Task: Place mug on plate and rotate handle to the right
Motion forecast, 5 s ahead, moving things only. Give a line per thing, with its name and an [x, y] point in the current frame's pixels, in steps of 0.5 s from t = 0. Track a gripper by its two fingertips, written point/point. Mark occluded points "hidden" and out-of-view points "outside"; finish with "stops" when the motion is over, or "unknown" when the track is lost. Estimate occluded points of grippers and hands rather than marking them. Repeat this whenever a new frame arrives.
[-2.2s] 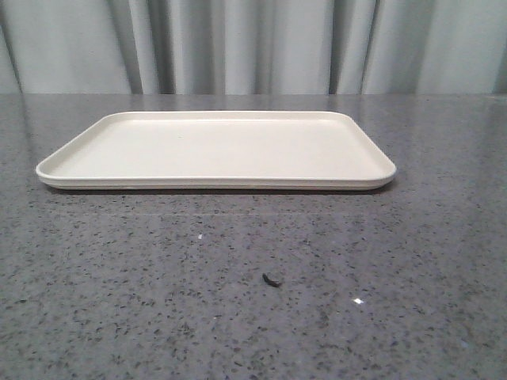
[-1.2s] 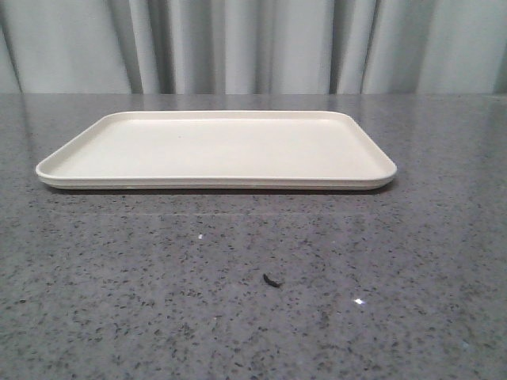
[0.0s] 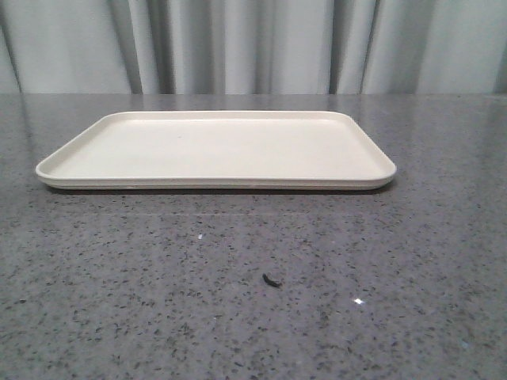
white smiley mug with black handle: hidden hidden hidden hidden [161, 58] [201, 110] [206, 117] [210, 120] stops
left gripper: outside outside outside outside outside [162, 88]/[175, 91] [163, 95]/[185, 96] [162, 97]/[198, 96] outside outside outside

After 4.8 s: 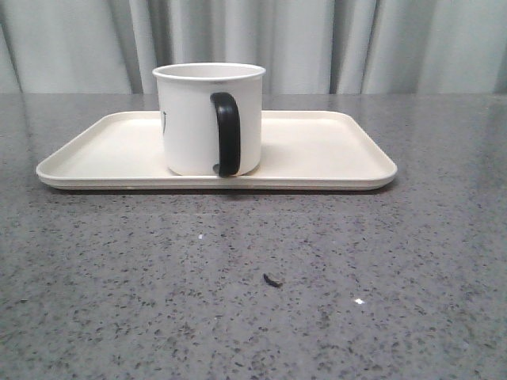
white smiley mug with black handle: [210, 120] [210, 120] [210, 120] [210, 120] [210, 120] [217, 116] [225, 89] [241, 65] [254, 92] [249, 109] [242, 114]
right gripper: outside outside outside outside [223, 77]/[280, 85] [242, 111]/[269, 117] [247, 73]/[258, 74] [246, 39]/[255, 38] [244, 70]/[252, 68] [234, 88]/[242, 85] [227, 93]/[235, 90]

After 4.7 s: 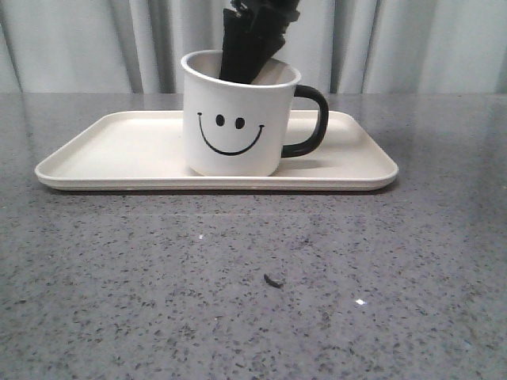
white smiley mug with black handle: [245, 114] [240, 114] [236, 114] [231, 114] [224, 119] stops
right gripper: [230, 93]/[238, 90] [225, 93]/[233, 90] [220, 93]/[229, 90] [215, 93]/[224, 89] [205, 69]/[215, 67] outside outside outside outside outside outside

